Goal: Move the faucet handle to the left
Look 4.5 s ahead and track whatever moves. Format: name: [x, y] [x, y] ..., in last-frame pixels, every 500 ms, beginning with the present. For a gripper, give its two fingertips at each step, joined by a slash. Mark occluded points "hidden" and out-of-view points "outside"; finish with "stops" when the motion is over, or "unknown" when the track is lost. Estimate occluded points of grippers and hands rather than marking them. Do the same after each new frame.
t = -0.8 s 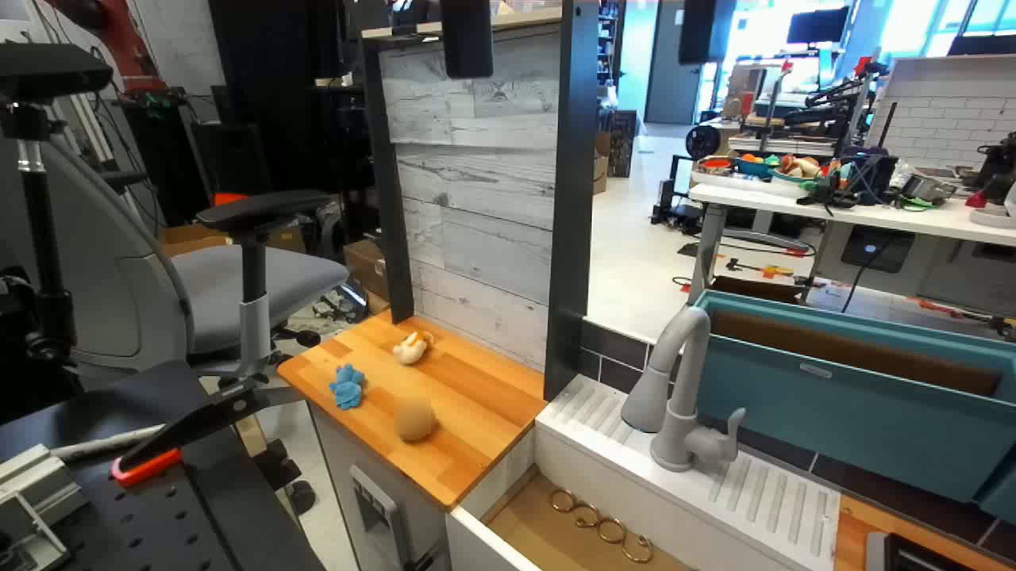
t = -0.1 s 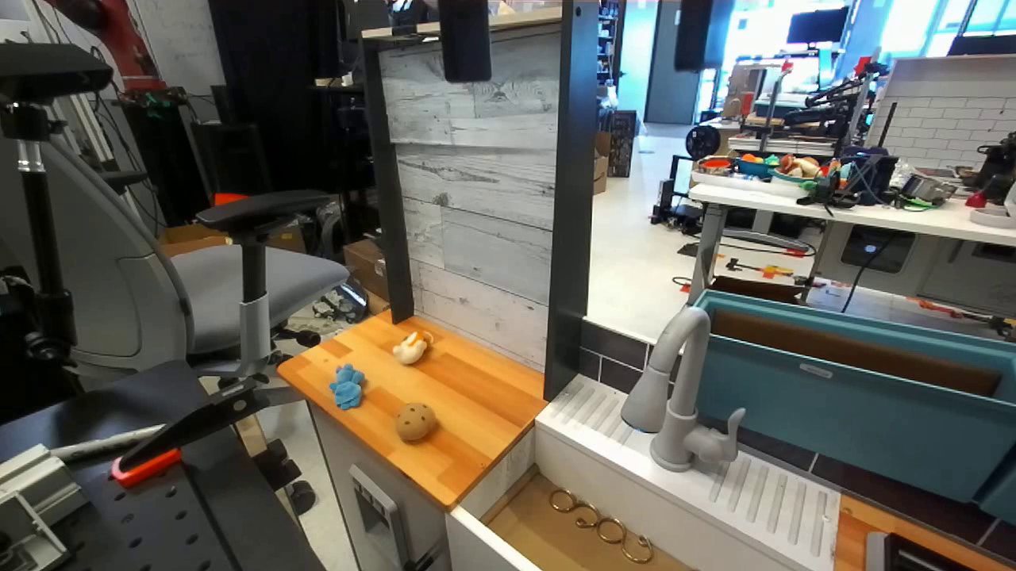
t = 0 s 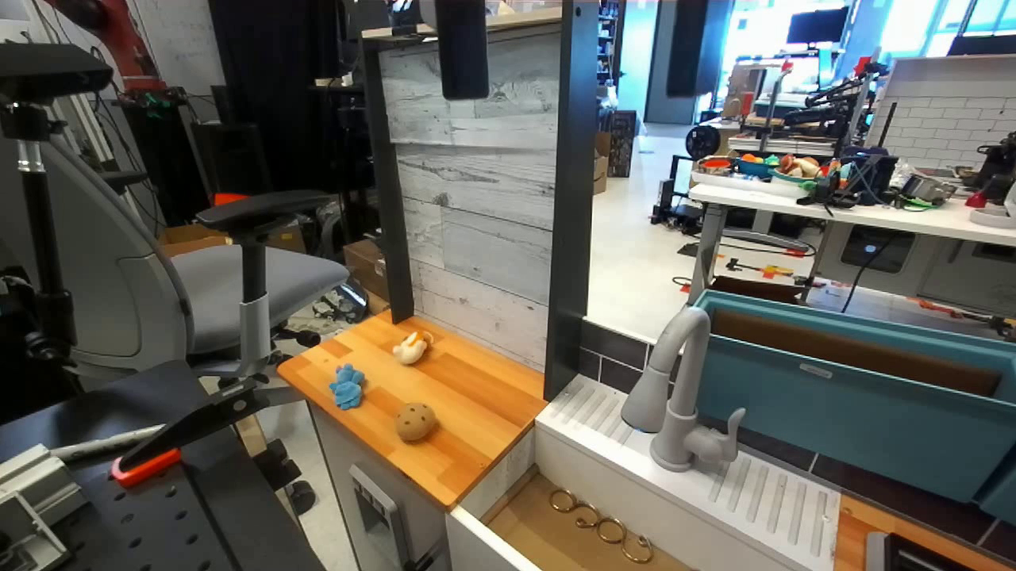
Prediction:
robot gripper: [467, 97]/[689, 94] [518, 239]/[701, 259] [570, 381]/[713, 425] [586, 443]/[705, 491] [582, 436]/[692, 474] [580, 428]/[684, 460] [579, 425]/[679, 453] [548, 406]/[637, 431] [483, 373]/[562, 398] [441, 401]/[519, 425]

